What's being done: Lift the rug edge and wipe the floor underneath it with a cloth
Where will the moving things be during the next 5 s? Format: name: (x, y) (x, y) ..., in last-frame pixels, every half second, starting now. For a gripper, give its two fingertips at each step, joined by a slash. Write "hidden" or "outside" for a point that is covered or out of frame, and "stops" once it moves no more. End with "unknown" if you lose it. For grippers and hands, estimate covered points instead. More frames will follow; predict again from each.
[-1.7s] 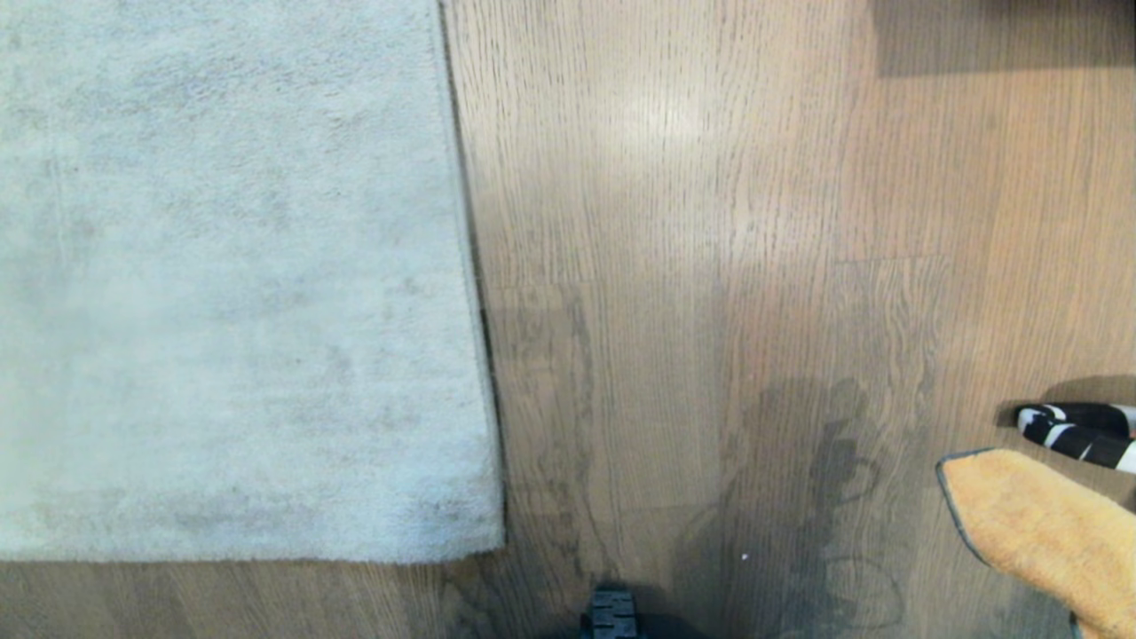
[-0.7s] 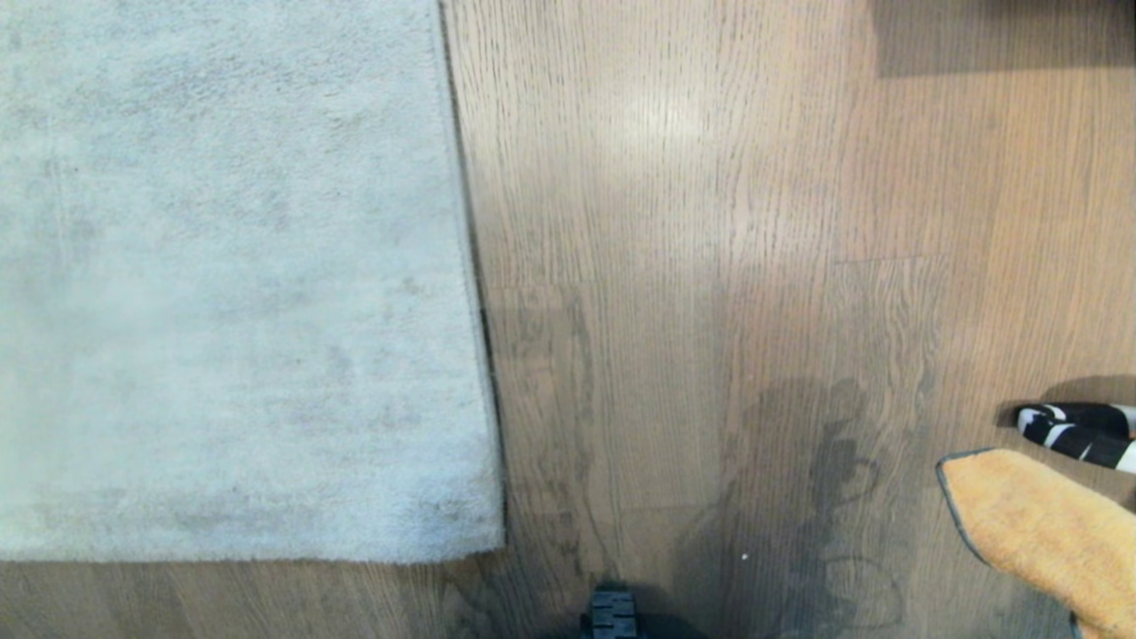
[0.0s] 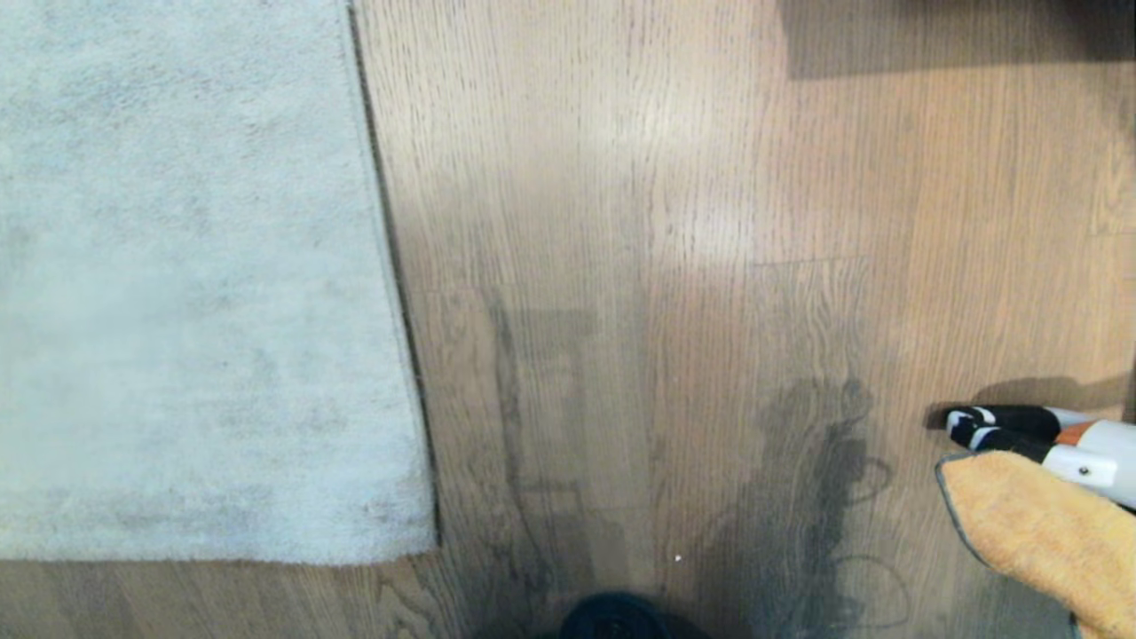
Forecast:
orange cloth with gray trim: (1061, 554) (1063, 555) (1063, 552) (1061, 550) (1038, 516) (996, 441) (935, 358) (895, 303) (865, 260) (870, 241) (878, 231)
robot's right gripper: outside outside outside outside outside (1069, 476)/(1077, 472) (980, 381)/(987, 379) (926, 313)/(933, 312) (901, 283)/(908, 282) (938, 246)/(946, 245) (934, 256)/(956, 254)

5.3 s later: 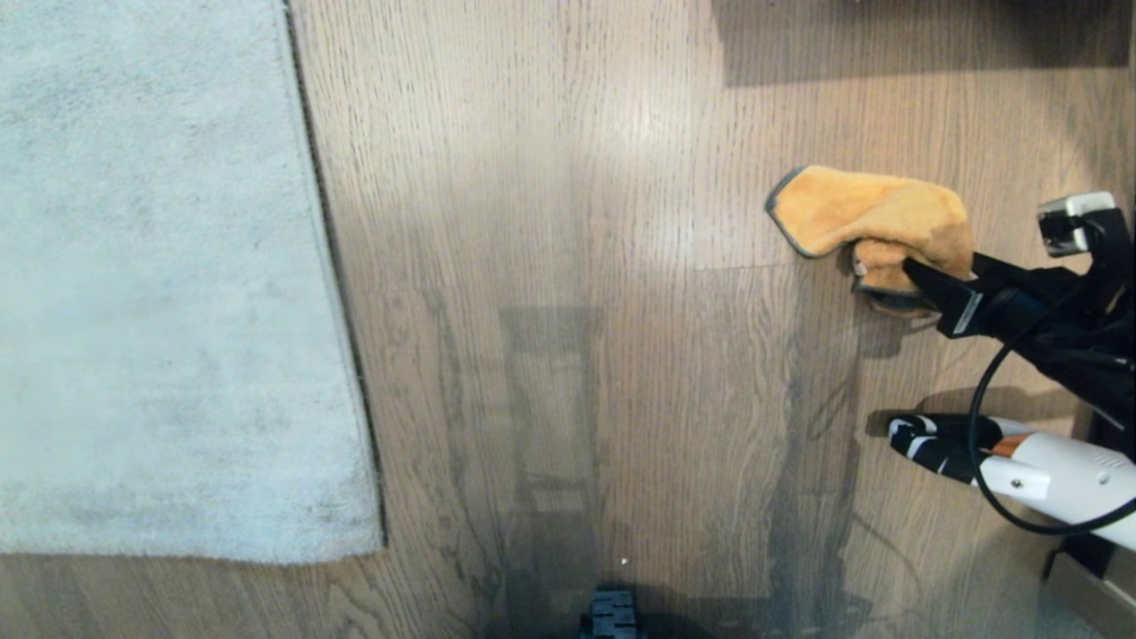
robot's right gripper: (921, 263)/(970, 257) (918, 259)/(993, 249) (935, 281)/(1025, 270) (975, 302)/(1046, 293) (1043, 314)/(1045, 314) (1104, 401)/(1107, 400) outside outside outside stops

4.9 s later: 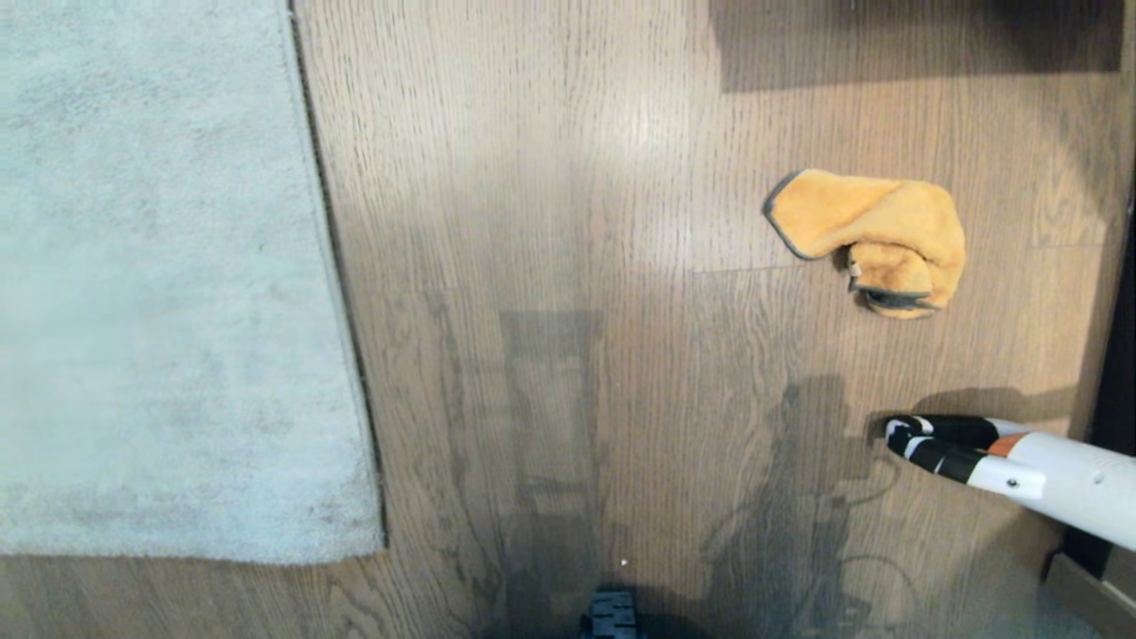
orange cloth with gray trim: (873, 234) (841, 261) (816, 287) (795, 313) (777, 338) (765, 362) (754, 386) (747, 410) (741, 435) (736, 460) (733, 486)

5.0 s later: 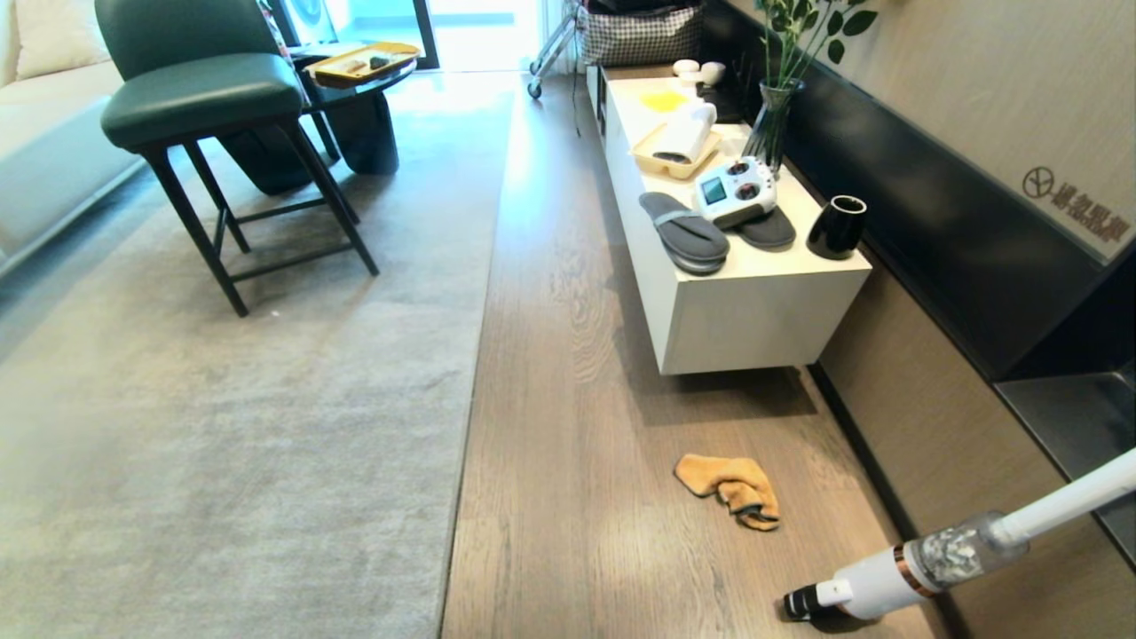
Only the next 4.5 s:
orange cloth with gray trim: (733, 486) (731, 496) (728, 505) (724, 514) (719, 527) (712, 539) (706, 551) (702, 560) stops

